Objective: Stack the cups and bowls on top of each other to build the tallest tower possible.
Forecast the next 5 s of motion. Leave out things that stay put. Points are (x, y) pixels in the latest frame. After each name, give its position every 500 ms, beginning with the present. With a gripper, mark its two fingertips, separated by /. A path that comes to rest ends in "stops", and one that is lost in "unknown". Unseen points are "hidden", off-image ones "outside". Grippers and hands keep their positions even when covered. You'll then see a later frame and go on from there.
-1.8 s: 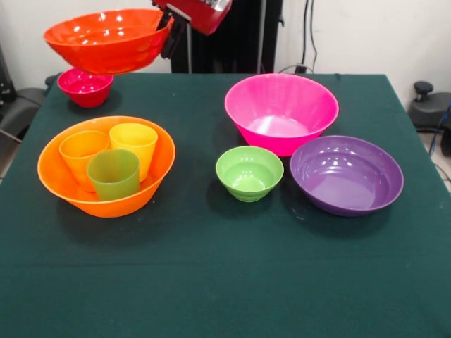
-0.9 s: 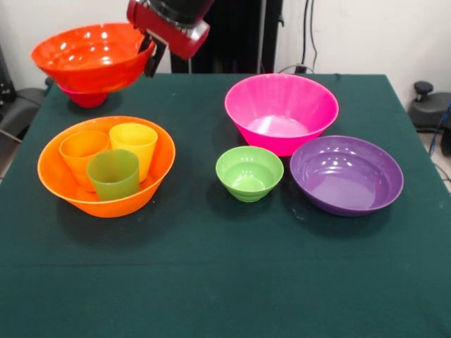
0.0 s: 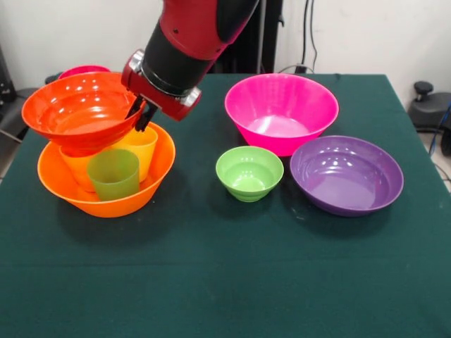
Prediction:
red-orange shallow bowl: (84, 113) (80, 115) (82, 117) (94, 113) (102, 108) (93, 112) (87, 114) (87, 115) (86, 118) (87, 120) (90, 119)
gripper: (138, 127)/(138, 127) (134, 134)/(134, 134) (136, 136)/(136, 136) (145, 132)/(145, 132) (150, 126)/(150, 126) (141, 133)/(141, 133) (137, 134)/(137, 134) (137, 135)/(137, 135) (136, 138)/(136, 138) (137, 141)/(137, 141) (140, 142)/(140, 142)

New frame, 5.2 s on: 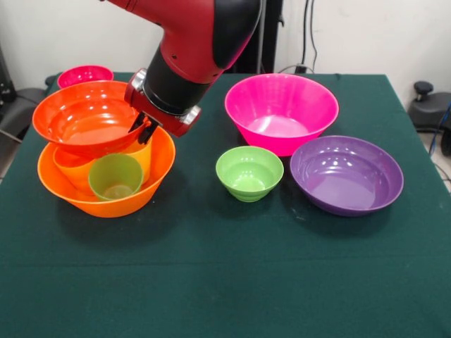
red-orange shallow bowl: (90, 119) (91, 119) (95, 118) (102, 118) (105, 118) (105, 119) (103, 120) (101, 118) (99, 115) (96, 118) (92, 123)
gripper: (140, 142)/(140, 142) (140, 142)/(140, 142) (143, 142)/(143, 142) (149, 142)/(149, 142) (149, 146)/(149, 146) (148, 148)/(148, 148) (148, 149)/(148, 149) (147, 149)/(147, 149) (148, 143)/(148, 143) (147, 144)/(147, 144) (145, 148)/(145, 148)

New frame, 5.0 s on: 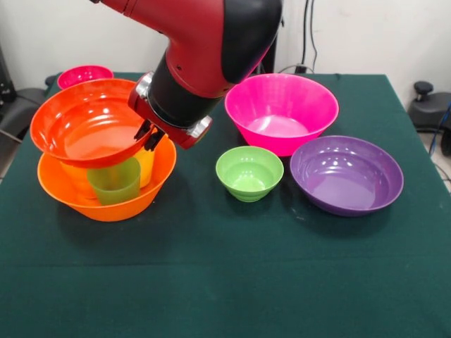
red-orange shallow bowl: (92, 123) (91, 123) (91, 123) (92, 117) (97, 121) (99, 126) stops
gripper: (145, 148)/(145, 148) (144, 149)/(144, 149) (144, 149)/(144, 149) (144, 146)/(144, 146) (156, 142)/(135, 126) (152, 139)/(129, 121) (154, 141)/(132, 124) (171, 155)/(148, 139) (173, 151)/(149, 135) (179, 149)/(155, 133) (188, 140)/(164, 124)

